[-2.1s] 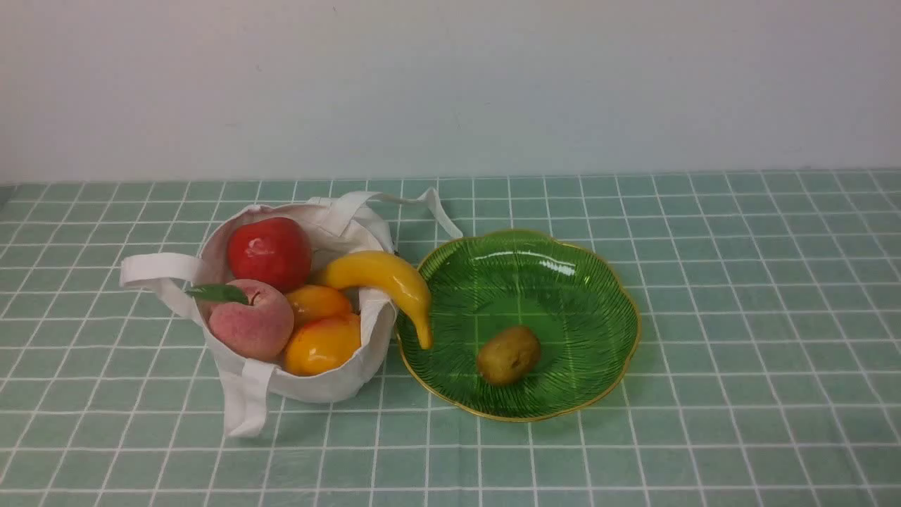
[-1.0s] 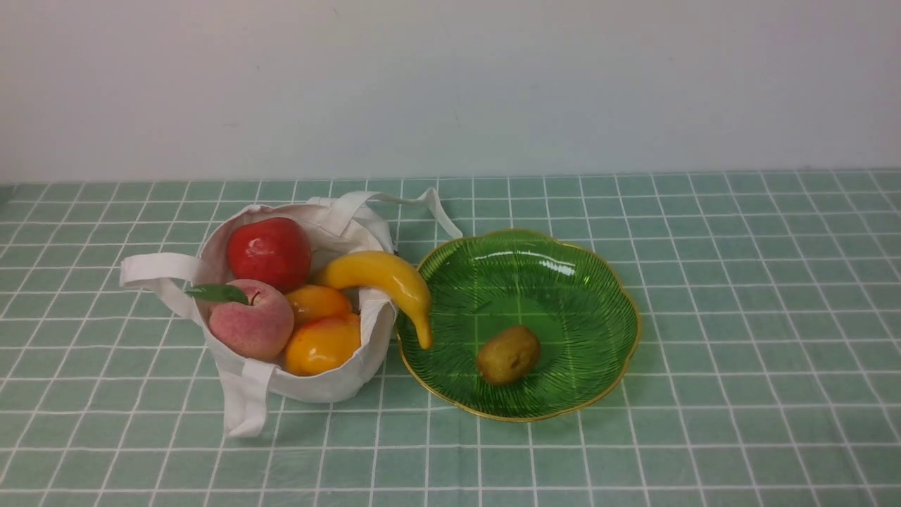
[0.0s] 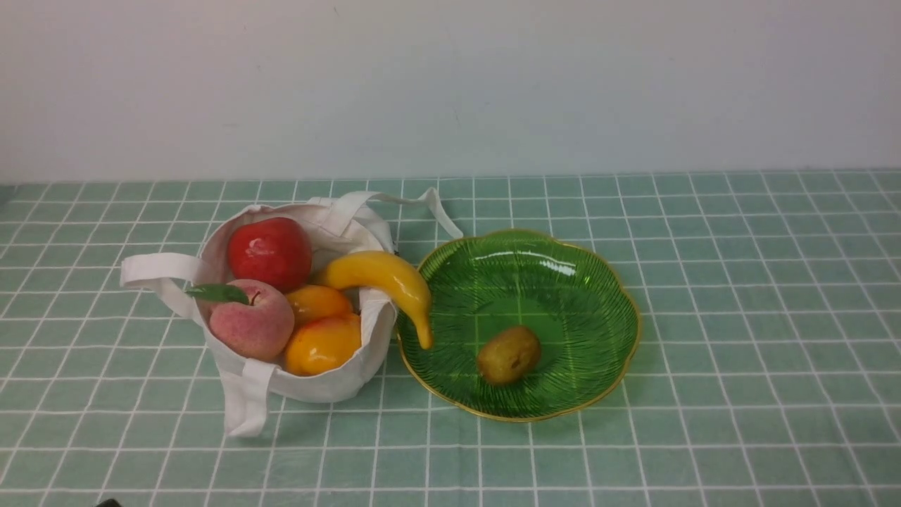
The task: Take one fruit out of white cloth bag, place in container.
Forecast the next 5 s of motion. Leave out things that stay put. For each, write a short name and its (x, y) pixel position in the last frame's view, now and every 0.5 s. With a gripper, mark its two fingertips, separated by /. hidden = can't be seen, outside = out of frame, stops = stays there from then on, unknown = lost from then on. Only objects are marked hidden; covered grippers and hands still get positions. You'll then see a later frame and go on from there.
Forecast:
yellow banana: (386, 284) (386, 284) (386, 284) (386, 284) (386, 284) (386, 284) (386, 284) (386, 284) (386, 285) (383, 273) (377, 242)
robot's left gripper: outside (123, 471)/(123, 471) outside (272, 375)/(272, 375) (407, 301)/(413, 302) (398, 289)/(413, 292) (378, 282)/(423, 284) (368, 271)/(429, 270) (380, 300)/(435, 287) (384, 307)/(415, 305) (362, 251)/(397, 251)

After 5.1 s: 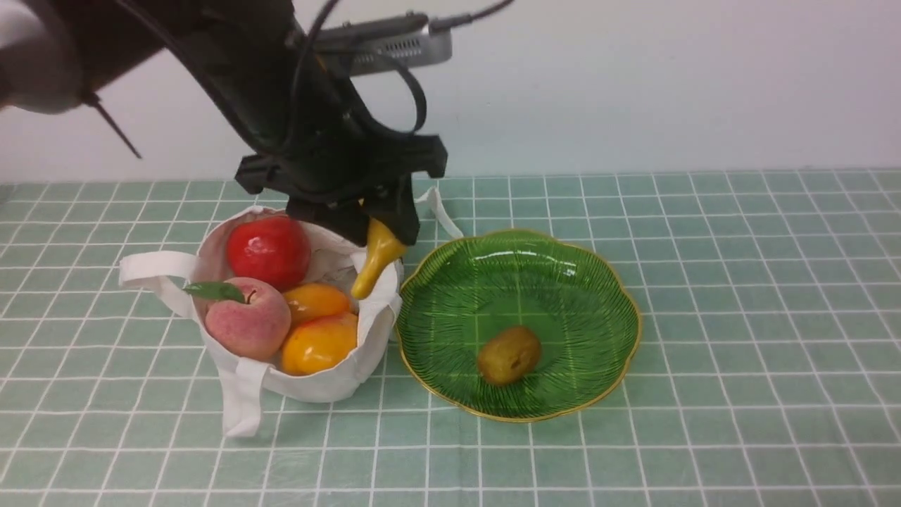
yellow banana: (376, 235) (521, 289) (570, 325) (556, 337) (539, 339) stops
robot's left gripper: (370, 238)/(407, 236) (535, 301)/(566, 311) (549, 300)/(602, 310) (556, 215)/(597, 227) outside (162, 336)/(162, 336) (145, 387)/(145, 387) (182, 466)/(182, 466) (37, 477)/(37, 477) outside outside

